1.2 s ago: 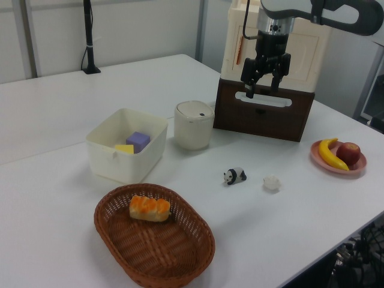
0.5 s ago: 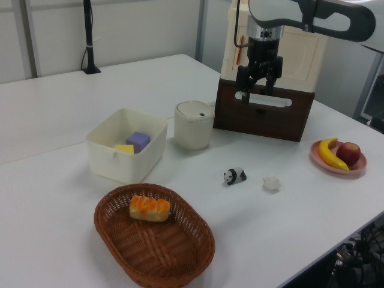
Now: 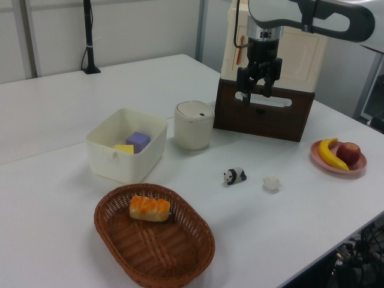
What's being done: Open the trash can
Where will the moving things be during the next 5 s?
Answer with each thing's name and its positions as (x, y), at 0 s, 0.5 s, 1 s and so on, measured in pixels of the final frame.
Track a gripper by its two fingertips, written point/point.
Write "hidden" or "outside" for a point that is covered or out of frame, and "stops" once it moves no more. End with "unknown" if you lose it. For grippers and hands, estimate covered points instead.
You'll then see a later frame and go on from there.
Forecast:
gripper: (266, 96)/(246, 103) (234, 96)/(233, 96) (212, 95)/(212, 95) (204, 98)/(204, 98) (203, 106)/(203, 106) (203, 107)/(203, 107) (202, 111)/(201, 111) (201, 112)/(201, 112) (201, 112)/(201, 113) (214, 80)/(213, 81) (241, 80)/(225, 83)

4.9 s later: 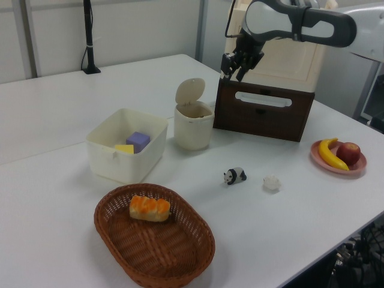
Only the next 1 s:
gripper: (236, 79)/(225, 81) (246, 87)/(225, 93) (261, 92)/(240, 99)

